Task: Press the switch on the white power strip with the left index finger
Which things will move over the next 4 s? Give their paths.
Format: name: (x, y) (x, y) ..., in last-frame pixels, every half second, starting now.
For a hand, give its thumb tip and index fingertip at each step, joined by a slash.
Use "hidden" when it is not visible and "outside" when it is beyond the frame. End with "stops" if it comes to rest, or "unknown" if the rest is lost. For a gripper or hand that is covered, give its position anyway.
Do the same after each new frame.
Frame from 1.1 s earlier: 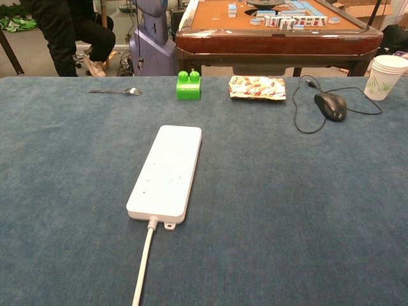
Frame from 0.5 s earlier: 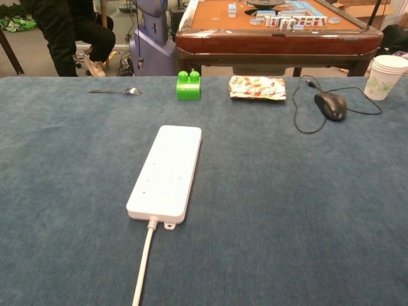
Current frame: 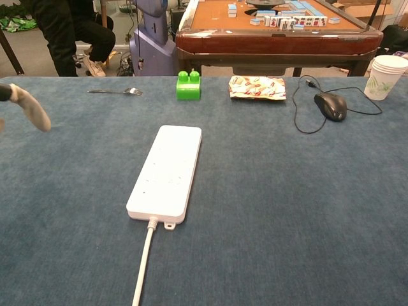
left robot hand: (1, 121)/(47, 129) (87, 153)/(127, 159) (125, 171)/(158, 175) (134, 180)/(163, 184) (130, 187)/(156, 191) (131, 192)/(158, 195) (131, 192)/(158, 196) (129, 183)/(157, 185) (37, 133)/(81, 124)

